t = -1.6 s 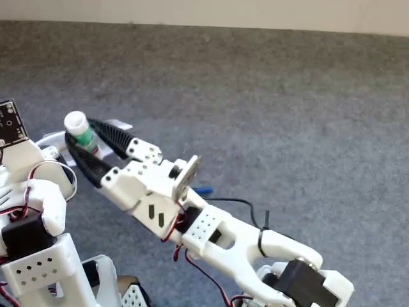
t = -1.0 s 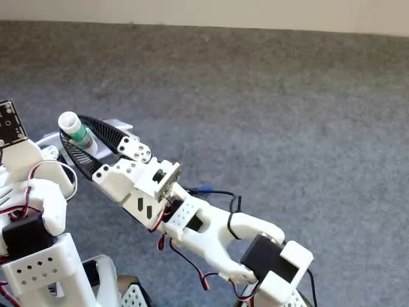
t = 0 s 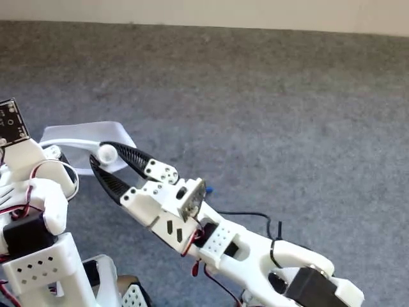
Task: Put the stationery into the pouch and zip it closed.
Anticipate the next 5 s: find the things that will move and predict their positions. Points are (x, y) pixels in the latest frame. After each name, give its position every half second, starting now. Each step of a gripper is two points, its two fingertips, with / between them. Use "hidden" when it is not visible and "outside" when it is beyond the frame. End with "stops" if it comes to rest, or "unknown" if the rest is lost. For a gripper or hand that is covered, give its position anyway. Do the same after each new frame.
green and white glue stick: (109, 155) (109, 164) (109, 173) (92, 157) (82, 145) (83, 142) stops
right gripper: (91, 155)/(102, 143) (96, 163)/(106, 152) (102, 171)/(110, 161) (93, 164)/(110, 145) (88, 159)/(111, 136) (107, 156)/(130, 137) (155, 149)/(180, 139) (180, 163)/(205, 161) (187, 189)/(212, 186) (188, 198)/(211, 192) (191, 196)/(210, 189)

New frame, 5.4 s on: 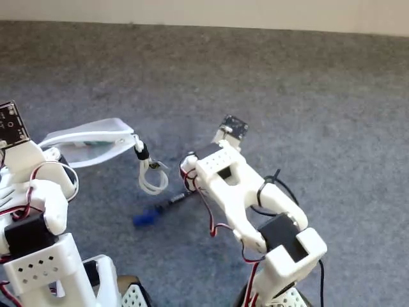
blue-capped marker pen: (171, 203) (182, 208) (191, 209) (197, 206) (198, 203) (193, 191) (187, 168) (178, 145) (156, 130) (129, 124) (100, 134)
right gripper: (197, 191)/(206, 186) (201, 183)/(208, 182) (204, 175)/(211, 176) (205, 168)/(213, 169) (206, 160)/(214, 162) (209, 149)/(216, 152) (213, 134)/(220, 137) (207, 121)/(216, 122) (181, 106)/(192, 107) (149, 99)/(160, 98) (121, 117)/(134, 112)

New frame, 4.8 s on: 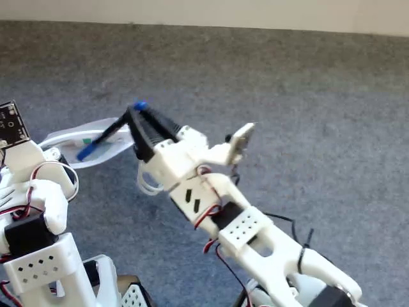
blue-capped marker pen: (111, 131) (83, 140) (66, 145) stops
right gripper: (130, 107)/(139, 106) (109, 132)/(125, 121) (104, 154)/(124, 135) (124, 170)/(144, 149) (147, 166)/(168, 153) (154, 177)/(174, 163) (146, 171)/(166, 157) (134, 163)/(153, 144) (131, 159)/(149, 140) (127, 157)/(146, 138) (128, 158)/(143, 141)

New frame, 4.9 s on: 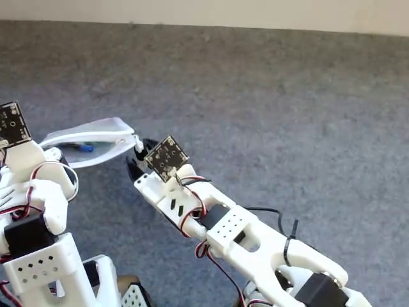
green and white glue stick: (83, 142) (83, 142) (80, 141) (96, 141) (136, 145) (163, 146) (172, 143) (178, 140) (184, 135) (186, 133) (187, 133)
blue-capped marker pen: (66, 145) (66, 145) (71, 142) (88, 136) hidden hidden hidden (174, 125) (177, 121) stops
translucent mesh zipper pouch: (88, 143) (88, 142) (92, 143) (102, 140) (131, 134) (160, 134) (179, 141) (192, 144) (199, 134) (202, 130) (203, 130)
light wooden pencil: hidden hidden hidden hidden hidden hidden hidden (176, 127) (181, 121) stops
left gripper: (40, 148)/(44, 148) (40, 148)/(44, 148) (38, 147)/(54, 144) (52, 139)/(84, 138) (99, 131)/(137, 136) (136, 131)/(172, 142) (147, 136)/(182, 153) (152, 141)/(187, 162) (154, 149)/(182, 175) (166, 155)/(187, 178) (180, 152)/(194, 173)
right gripper: (127, 157)/(142, 139) (135, 159)/(147, 148) (145, 175)/(154, 167) (154, 193)/(163, 184) (155, 206)/(163, 195) (155, 209)/(163, 197) (159, 204)/(168, 193) (166, 197)/(176, 186) (189, 182)/(200, 172) (200, 177)/(211, 166) (201, 177)/(212, 166)

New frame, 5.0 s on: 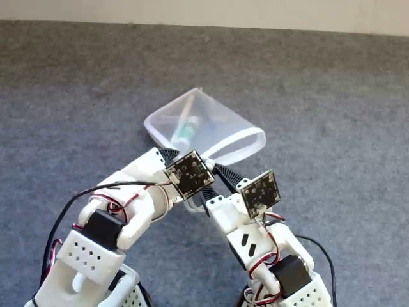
green and white glue stick: (187, 133) (187, 133) (187, 133) (187, 133) (183, 135) (178, 137) stops
blue-capped marker pen: (180, 120) (180, 120) (181, 120) (181, 120) (179, 123) (175, 127) stops
translucent mesh zipper pouch: (203, 130) (203, 129) (203, 128) (202, 127) (199, 128) (193, 130) stops
light wooden pencil: (182, 120) (182, 120) (182, 120) (181, 121) (176, 125) (171, 129) (169, 130) stops
left gripper: (180, 152)/(194, 173) (184, 152)/(195, 169) (188, 153)/(195, 166) (191, 153)/(195, 163) (188, 153)/(191, 161) (184, 152)/(186, 158) (183, 151)/(185, 158) (183, 150)/(186, 157) (185, 150)/(187, 157) stops
right gripper: (201, 177)/(212, 166) (203, 175)/(213, 165) (204, 173)/(214, 163) (207, 169)/(217, 160) (213, 158)/(223, 151) (217, 146)/(228, 139) (222, 141)/(233, 135) (229, 136)/(239, 130) (237, 133)/(247, 127) (239, 135)/(248, 128) (240, 137)/(250, 130)

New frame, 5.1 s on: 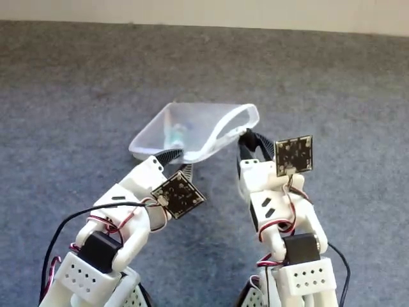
green and white glue stick: (177, 140) (180, 143) (180, 145) (180, 145) (179, 146) (177, 147) (177, 147) (177, 147) (178, 148) (176, 149) (172, 150)
blue-capped marker pen: (173, 129) (176, 131) (177, 132) (177, 132) (176, 133) (174, 135) (174, 135) (174, 135) (174, 135) (173, 136) (170, 138)
translucent mesh zipper pouch: (192, 131) (195, 135) (196, 139) (195, 137) (194, 138) (191, 138) (191, 138) (191, 138) (191, 139) (188, 140) (183, 142)
light wooden pencil: (167, 132) (170, 134) (170, 136) (170, 136) (169, 136) (166, 139) (166, 139) (166, 139) (166, 139) (163, 140) (158, 140)
left gripper: (183, 151)/(189, 158) (183, 153)/(196, 168) (185, 157)/(202, 175) (194, 157)/(199, 166) (193, 157)/(196, 165) (192, 157)/(196, 164) (192, 158)/(196, 165) (193, 159)/(196, 166) (194, 160)/(197, 167) stops
right gripper: (240, 137)/(250, 130) (233, 149)/(243, 143) (224, 160)/(235, 154) (222, 161)/(233, 155) (236, 146)/(247, 141) (238, 136)/(249, 130) (251, 130)/(261, 125) (259, 126)/(269, 120) (266, 121)/(276, 115) (270, 118)/(279, 113) (270, 118)/(279, 113)

